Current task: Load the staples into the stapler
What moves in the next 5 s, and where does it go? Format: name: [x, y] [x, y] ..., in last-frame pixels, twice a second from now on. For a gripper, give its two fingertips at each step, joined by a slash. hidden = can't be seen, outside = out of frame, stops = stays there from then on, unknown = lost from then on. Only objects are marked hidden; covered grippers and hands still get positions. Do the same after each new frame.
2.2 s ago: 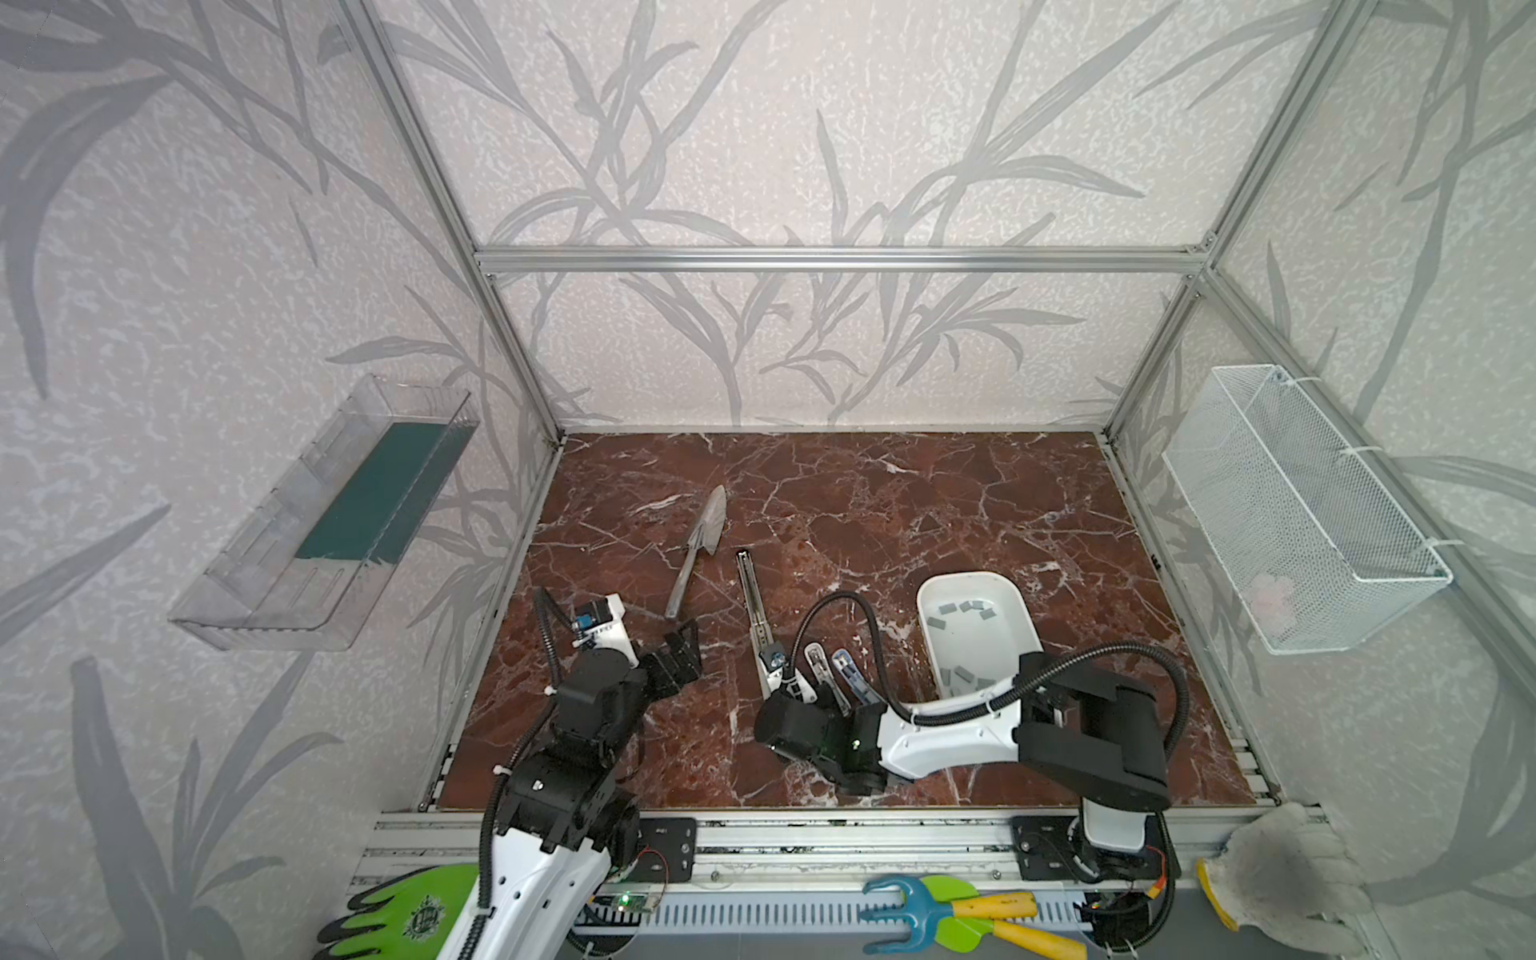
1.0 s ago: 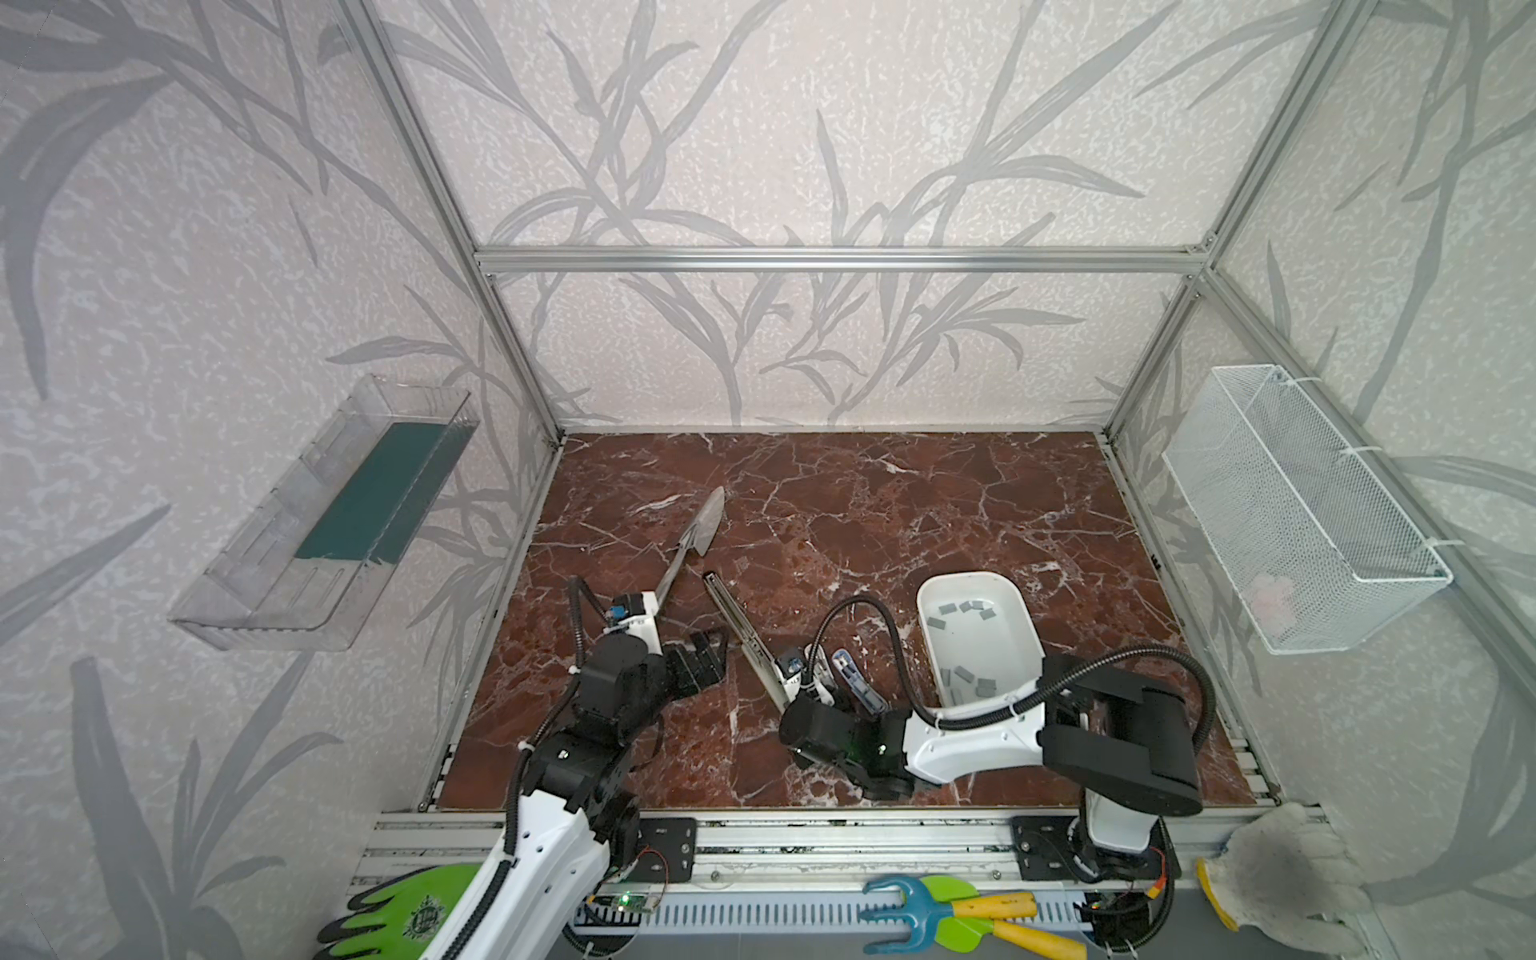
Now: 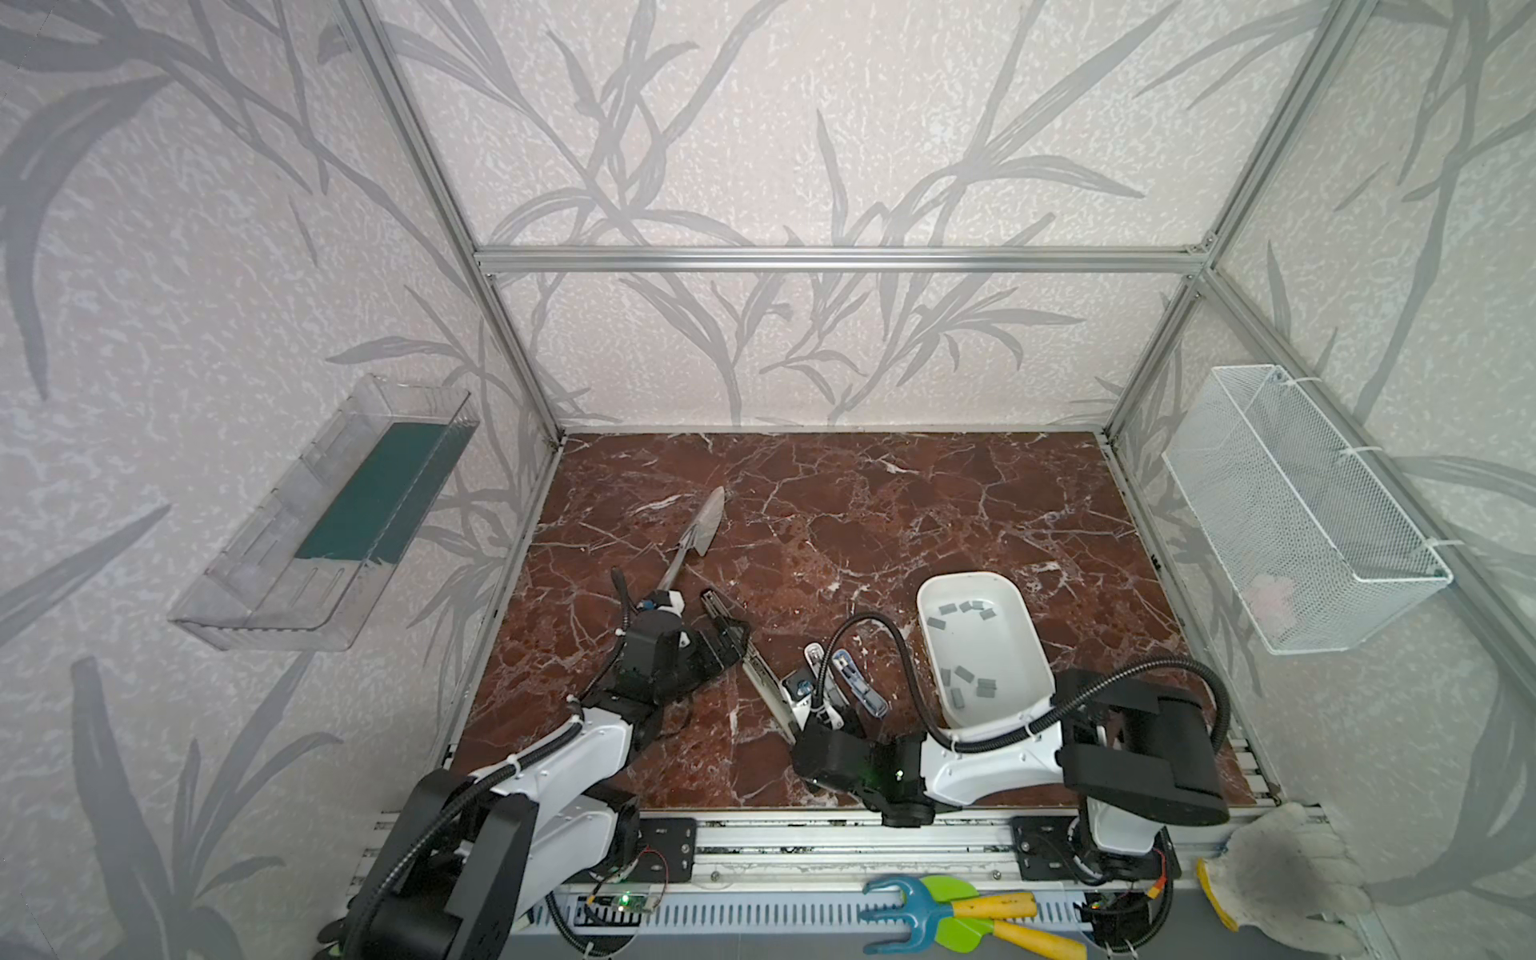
large beige stapler: [756, 670] [758, 673] [760, 676] [762, 680] [766, 686] [771, 695] [778, 704] [784, 709] stops
left gripper: [742, 622]/[746, 646] [747, 607]/[752, 630] [752, 593]/[757, 615] [752, 586]/[755, 607] [763, 588]/[761, 612] [778, 606]/[770, 636] [788, 635]/[775, 666] [795, 660]/[779, 689] [799, 676]/[782, 705] [803, 689]/[786, 716] [804, 691]/[787, 718]

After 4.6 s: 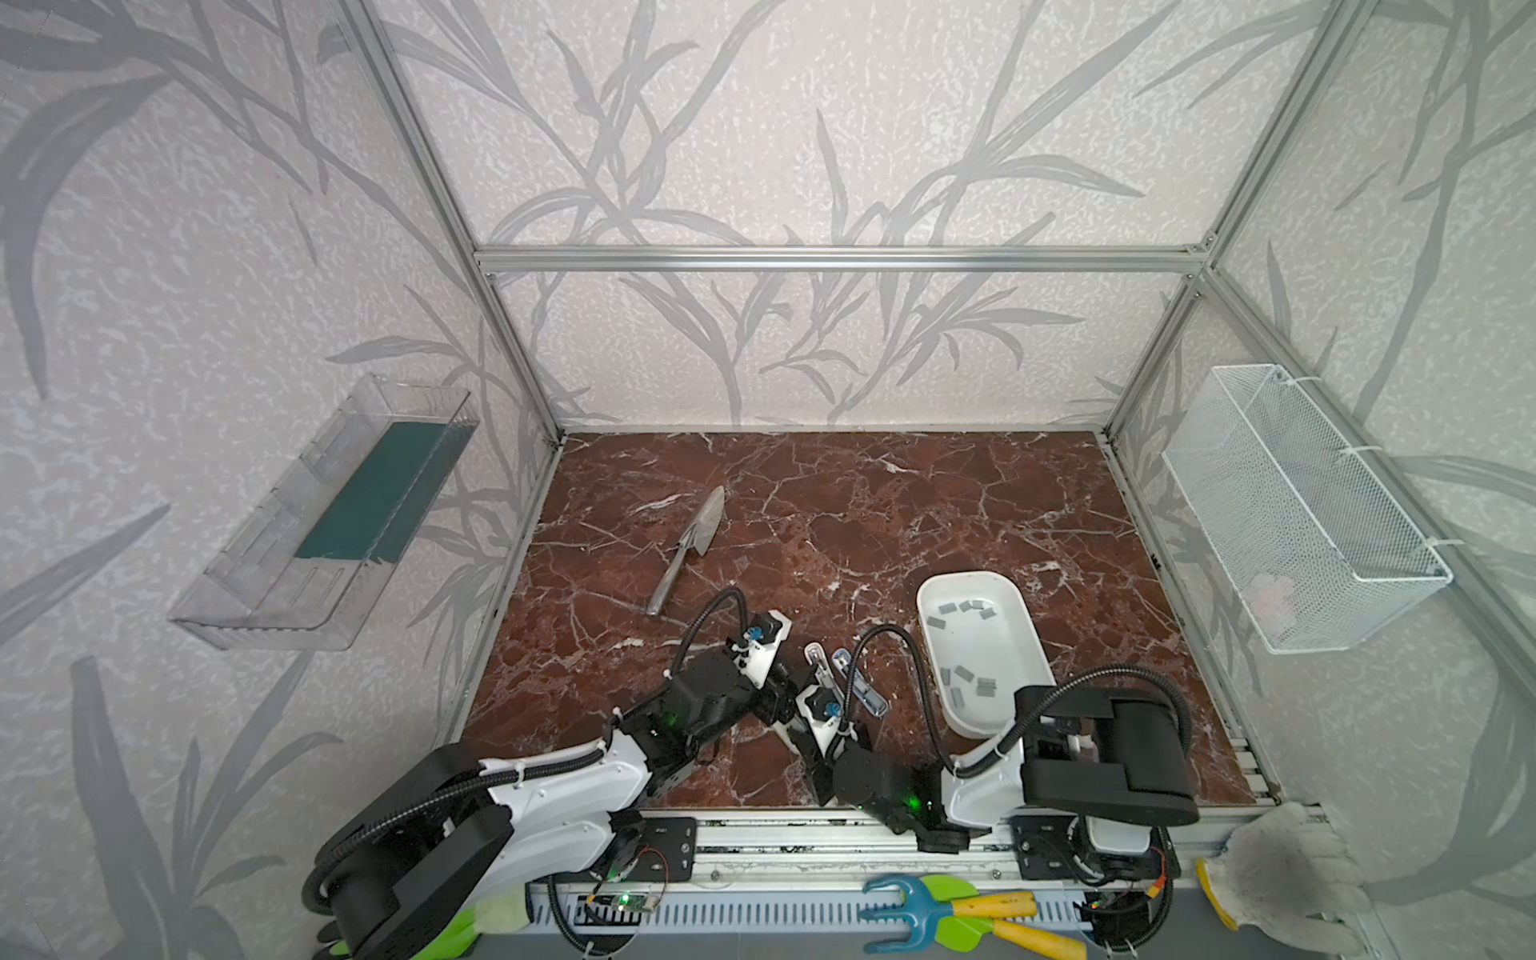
left gripper: [804, 691]/[787, 718] [804, 691]/[787, 718] [810, 695]/[793, 727] [807, 682]/[792, 719] [799, 664]/[786, 706] [793, 661]/[784, 706] [786, 658]/[779, 708] stops

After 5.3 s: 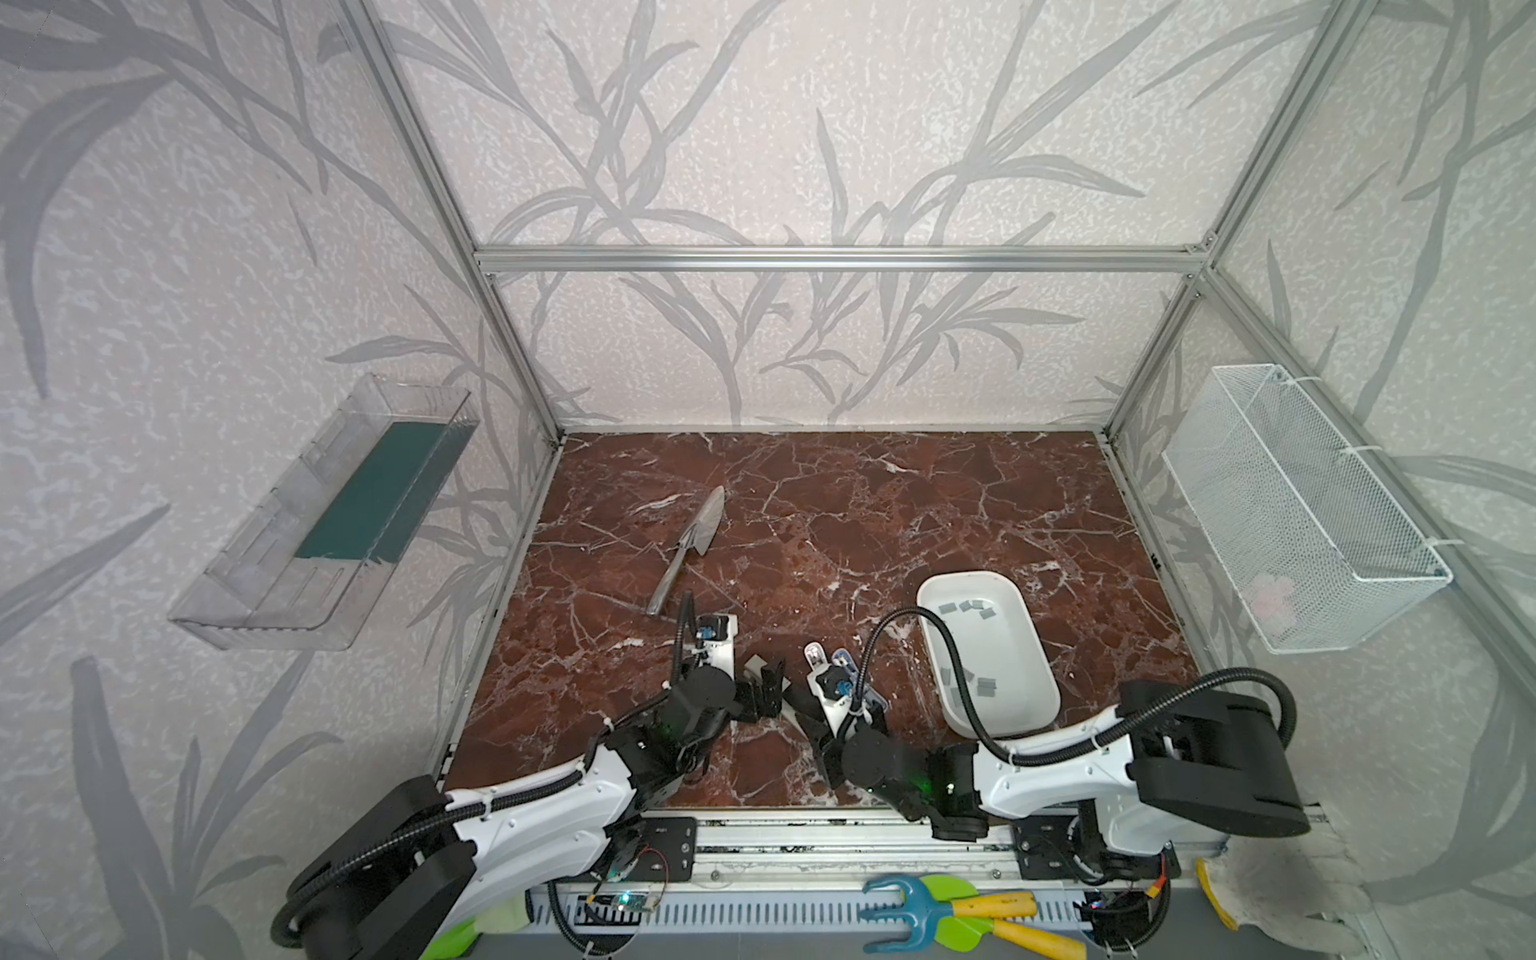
large beige stapler: [780, 701] [777, 697] [772, 696] [770, 696] [770, 699] [766, 691] [759, 674] [751, 658] stops
left gripper: [780, 667]/[778, 710] [782, 669]/[779, 712] [784, 672]/[780, 714] [783, 672]/[779, 712] [758, 652]/[759, 697] [733, 642]/[738, 691] [719, 644]/[724, 695] [706, 646]/[710, 698] [721, 645]/[728, 694] [746, 643]/[753, 688] [775, 647]/[775, 691]
right gripper: [794, 718]/[816, 706] [789, 712]/[811, 700] [784, 718]/[806, 706] [782, 722]/[804, 710] [779, 728]/[803, 716] [768, 724]/[796, 713] [751, 711]/[785, 701] [734, 698]/[775, 689] [779, 695]/[822, 685] [846, 686]/[883, 674] [851, 696]/[881, 684]

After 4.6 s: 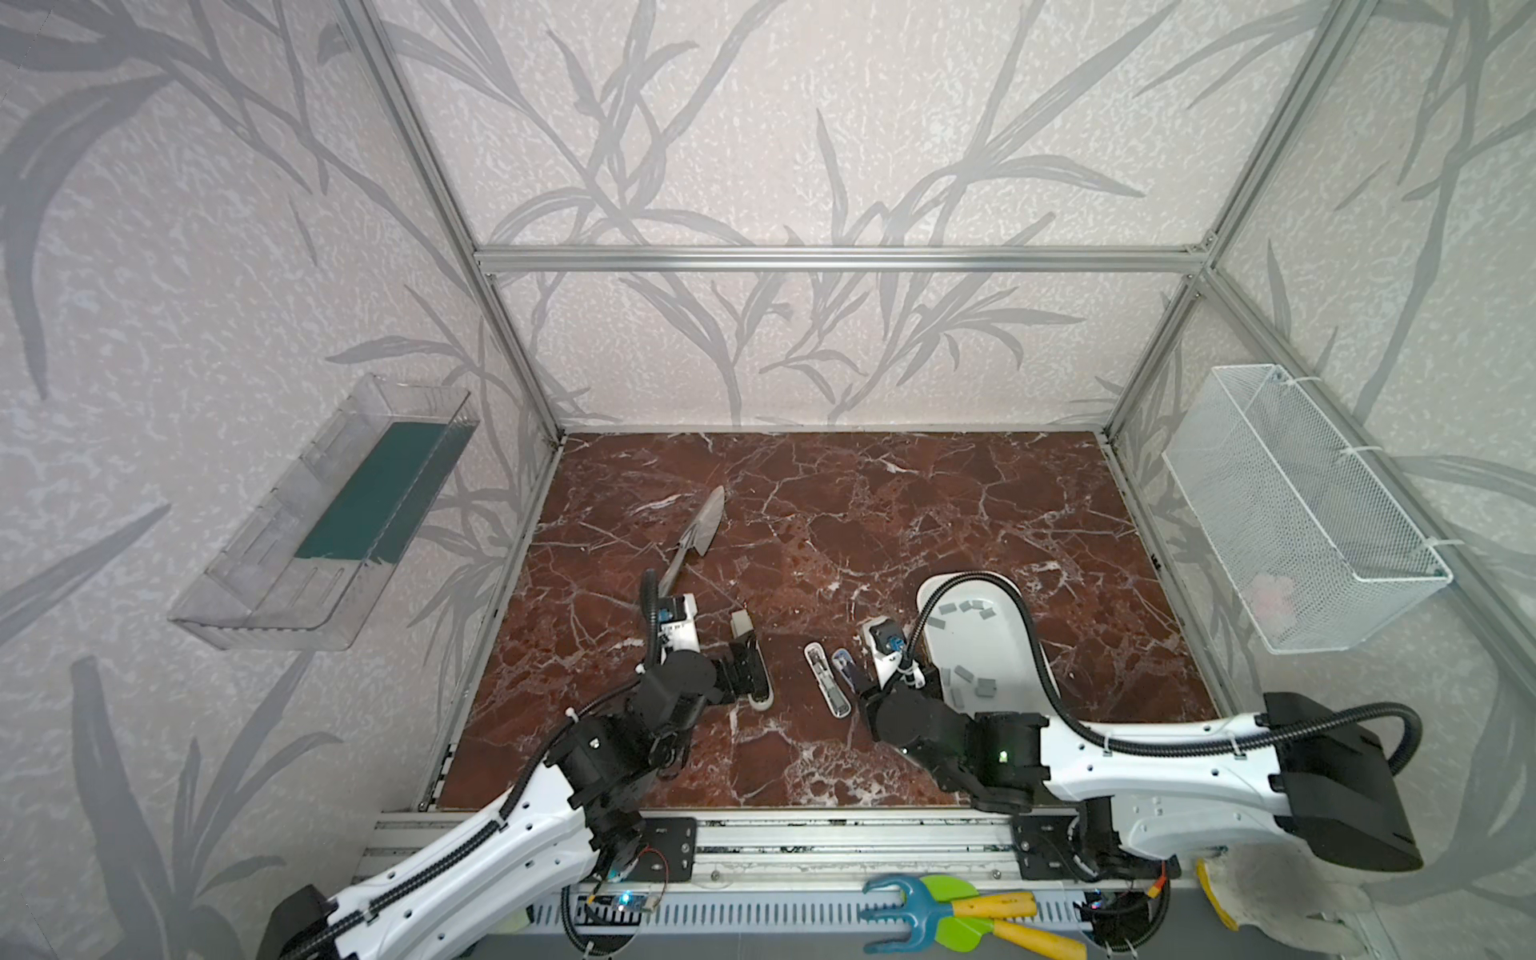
left gripper: [751, 643]/[758, 686] [781, 648]/[779, 692] [811, 653]/[799, 698] [810, 654]/[798, 698] [811, 655]/[799, 699] [817, 655]/[805, 698] [824, 654]/[814, 690] [832, 653]/[822, 682] stops
right gripper: [859, 684]/[895, 672] [848, 698]/[877, 686] [838, 713]/[859, 701] stops

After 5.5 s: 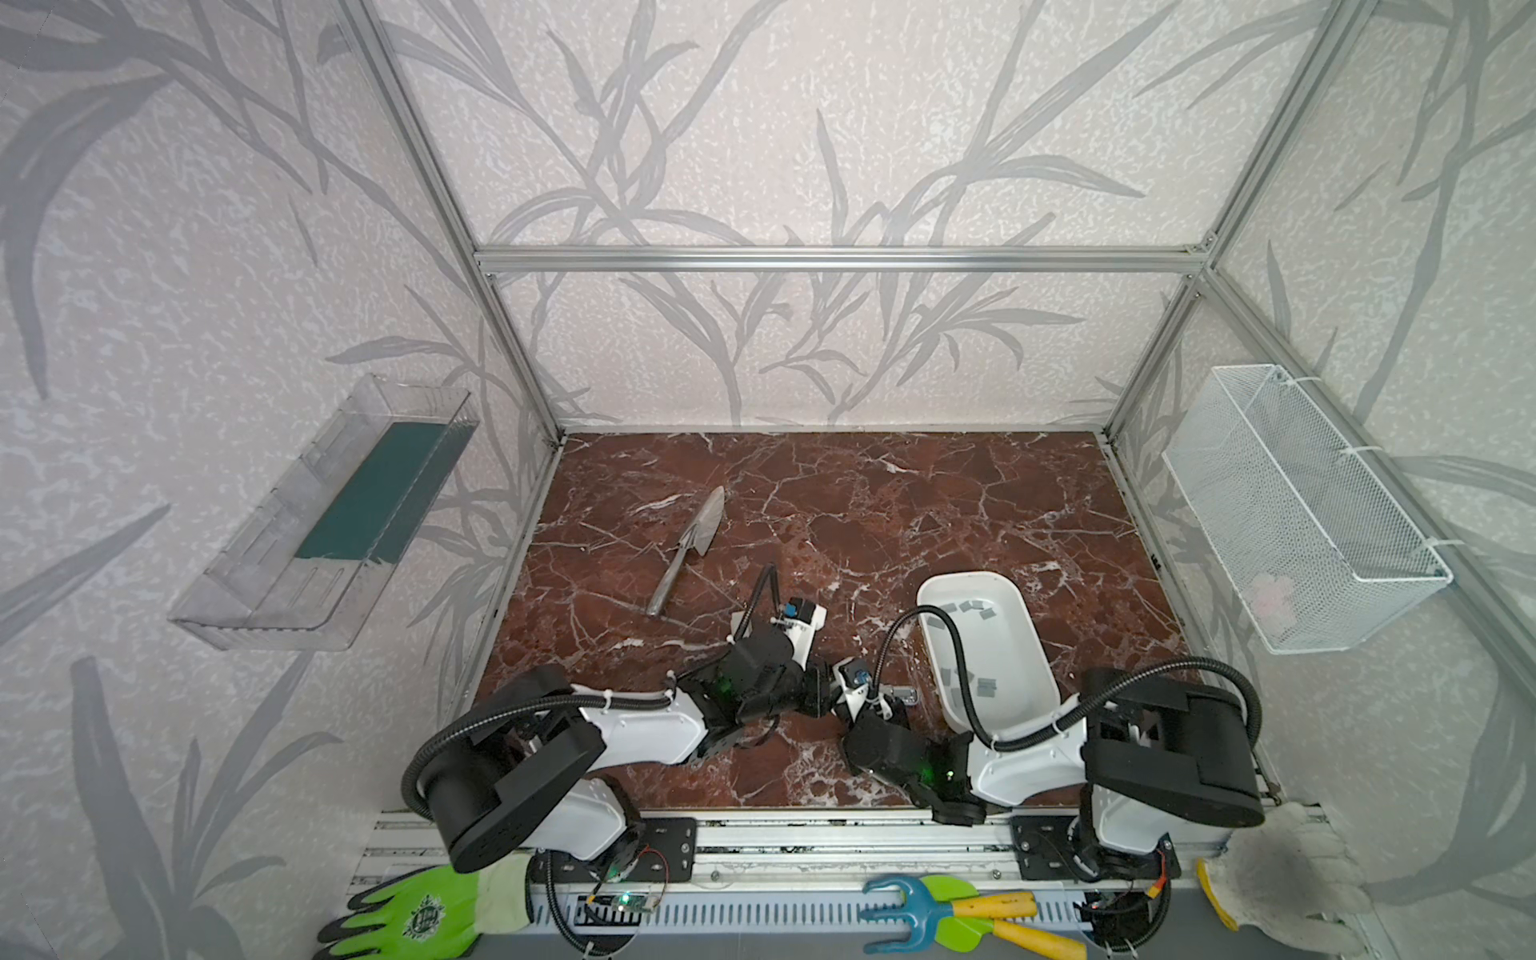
small pink stapler: [838, 701] [836, 700] [834, 699] [833, 698] [823, 698] [818, 699] [818, 703] stops
left gripper: [847, 682]/[833, 710] [840, 680]/[826, 711] [833, 678]/[820, 712] [826, 677]/[814, 713] [820, 682]/[808, 716] [820, 686]/[808, 719] [816, 686]/[806, 715] [816, 685]/[806, 715] [816, 681]/[806, 712] [813, 675]/[803, 708] [796, 654]/[786, 699]
right gripper: [835, 713]/[857, 701] [834, 713]/[855, 701] [832, 713]/[854, 701] [830, 713]/[852, 701] [818, 713]/[840, 701] [812, 714]/[833, 702] [813, 718]/[835, 706] [811, 719]/[832, 707] stops

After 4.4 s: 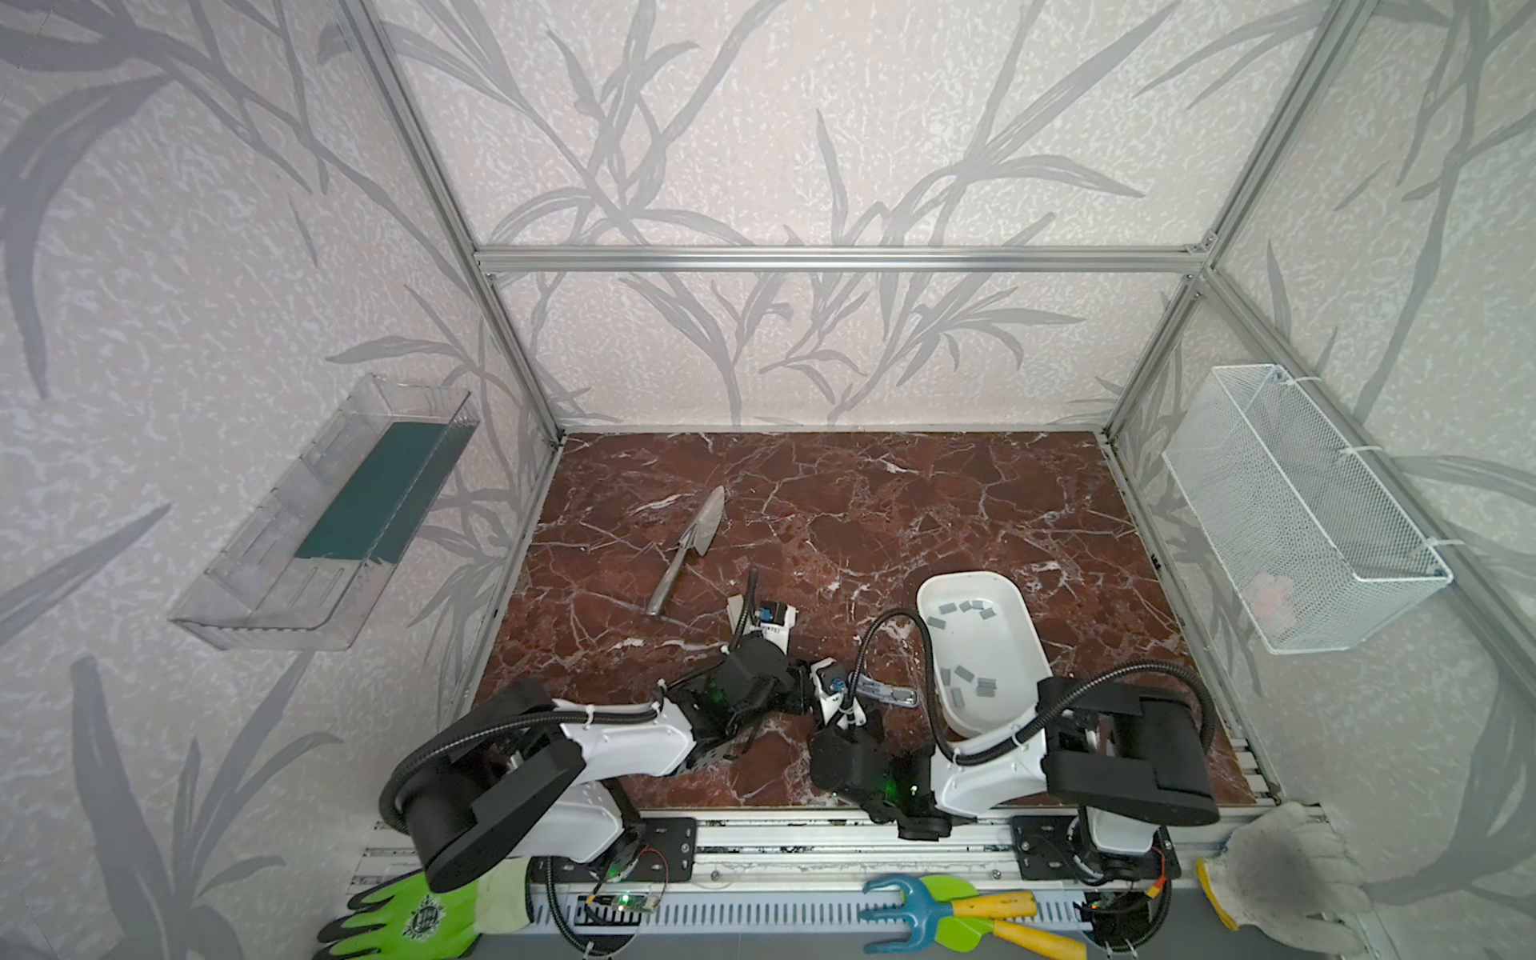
small pink stapler: [814, 708] [808, 705] [799, 698] stops
left gripper: [816, 679]/[806, 710] [799, 658]/[790, 701] [780, 646]/[770, 696] [761, 658]/[754, 703] [756, 655]/[751, 701] [789, 650]/[784, 696] [843, 659]/[837, 704] [876, 671]/[868, 713] [890, 679]/[881, 718] [873, 658]/[863, 694] [861, 644]/[851, 677]
right gripper: [809, 722]/[830, 713] [801, 721]/[823, 711] [787, 715]/[811, 706] [768, 691]/[797, 682] [766, 686]/[802, 674] [843, 657]/[870, 695] [935, 650]/[921, 683] [980, 655]/[940, 672] [996, 658]/[950, 672] [943, 682]/[952, 673] [895, 703]/[944, 679]

